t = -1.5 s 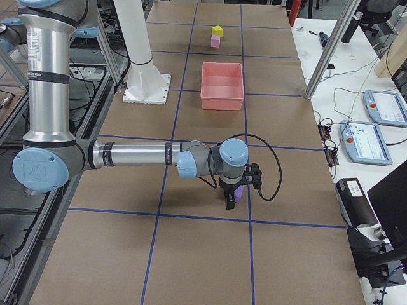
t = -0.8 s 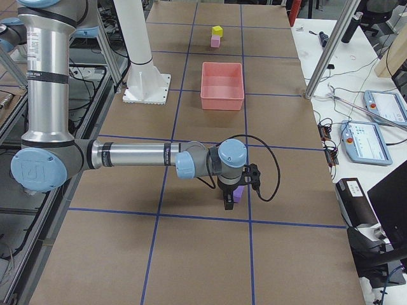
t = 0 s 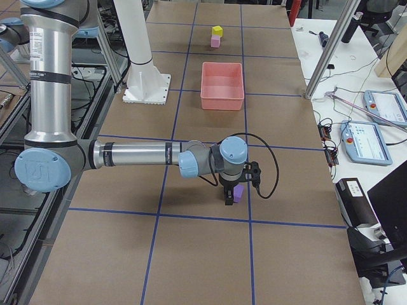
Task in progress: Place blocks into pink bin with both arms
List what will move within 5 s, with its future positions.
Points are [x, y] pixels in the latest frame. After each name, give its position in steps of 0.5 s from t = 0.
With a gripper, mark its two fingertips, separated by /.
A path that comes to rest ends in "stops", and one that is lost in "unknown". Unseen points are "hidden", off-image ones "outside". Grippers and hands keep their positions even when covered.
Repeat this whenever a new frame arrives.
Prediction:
purple block: [235, 193] [235, 193] [235, 193] [235, 193] [235, 193] [235, 193] [236, 165] [238, 131] [235, 105] [223, 90] [217, 84]
robot's left gripper: outside/[226, 1] outside/[226, 0] outside/[227, 0] outside/[228, 0] outside/[228, 0] outside/[228, 0] outside/[228, 0] outside outside outside/[231, 2] [233, 8]/[232, 12]
robot's right gripper: [226, 180]/[228, 201] [229, 177]/[229, 197] [237, 176]/[235, 195] [238, 180]/[235, 198] [238, 180]/[234, 198] [236, 181]/[233, 197] [238, 178]/[236, 189] [248, 134]/[245, 144] [234, 89]/[230, 97] [220, 74]/[216, 81] [218, 80]/[213, 87]

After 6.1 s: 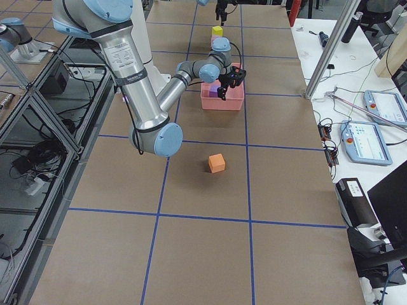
yellow block: [217, 32] [217, 32] [217, 32] [218, 31] [220, 36] [221, 48] [221, 61] [221, 71] [220, 76] [218, 79] [218, 81]
robot's left gripper: [217, 21]/[221, 26] [216, 24]/[220, 29] [214, 27]/[218, 33] [215, 30]/[218, 34] [224, 24]/[227, 27] [225, 33]/[228, 35] [219, 56]/[222, 60] [219, 68]/[222, 73] [219, 66]/[223, 74] [222, 63]/[226, 72] [222, 62]/[227, 70]
robot's right gripper: [231, 88]/[224, 100] [235, 90]/[227, 102] [239, 90]/[232, 102] [243, 92]/[235, 104] [244, 110]/[237, 124] [239, 133]/[235, 148] [232, 144]/[231, 160] [230, 148]/[229, 164] [226, 144]/[227, 160] [218, 147]/[223, 161] [217, 153]/[222, 167]

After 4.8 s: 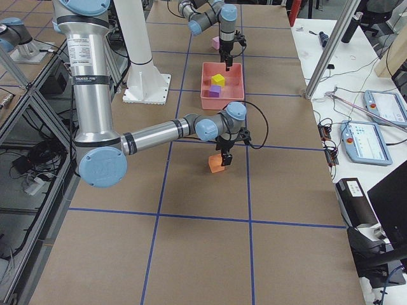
orange block: [217, 163] [217, 163] [224, 145] [232, 125] [233, 101] [230, 83] [231, 86] [233, 89] stops
robot's left gripper: [222, 62]/[227, 71] [222, 61]/[227, 69] [223, 58]/[228, 65] [222, 42]/[226, 49] [222, 28]/[223, 35] [224, 19]/[223, 27] [223, 19]/[223, 26] [222, 26]/[225, 33] [220, 35]/[225, 42] [217, 37]/[222, 44] [216, 37]/[221, 44]
robot's right gripper: [217, 150]/[223, 165] [215, 153]/[220, 168] [213, 154]/[216, 166] [225, 138]/[227, 147] [233, 91]/[232, 99] [227, 76]/[226, 84] [231, 80]/[229, 88] [232, 76]/[229, 88] [235, 82]/[231, 95] stops

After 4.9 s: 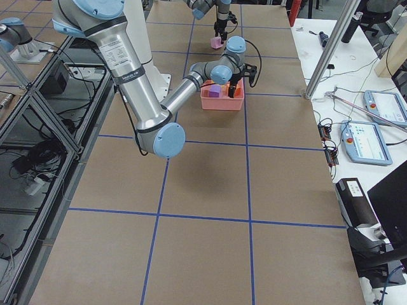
robot's left gripper: [216, 37]/[222, 44] [215, 35]/[220, 42] [215, 38]/[219, 45] [215, 40]/[220, 46] [218, 44]/[222, 47] [229, 53]/[234, 56] [232, 70]/[237, 74] [231, 72]/[237, 77] [233, 54]/[239, 58] [230, 26]/[232, 31] [228, 5]/[226, 10]
robot's right gripper: [235, 84]/[232, 97] [236, 84]/[233, 97] [236, 84]/[233, 97] [237, 84]/[233, 98] [235, 102]/[231, 116] [232, 117]/[230, 131] [232, 118]/[230, 132] [232, 118]/[230, 133] [236, 121]/[234, 136] [238, 140]/[238, 157] [228, 168]/[229, 188]

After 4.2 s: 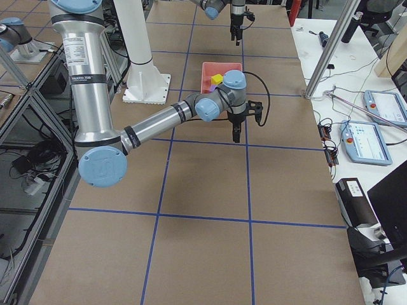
robot's left gripper: [233, 41]/[237, 46] [229, 15]/[229, 20] [227, 1]/[224, 6] outside/[224, 3] outside/[223, 3] outside/[224, 3] outside/[226, 2] stops
robot's right gripper: [239, 126]/[237, 142] [234, 153]/[234, 172] [225, 177]/[226, 197] [221, 182]/[222, 204] [219, 185]/[219, 207] [224, 182]/[224, 204] [220, 187]/[219, 209] [218, 188]/[217, 210] stops

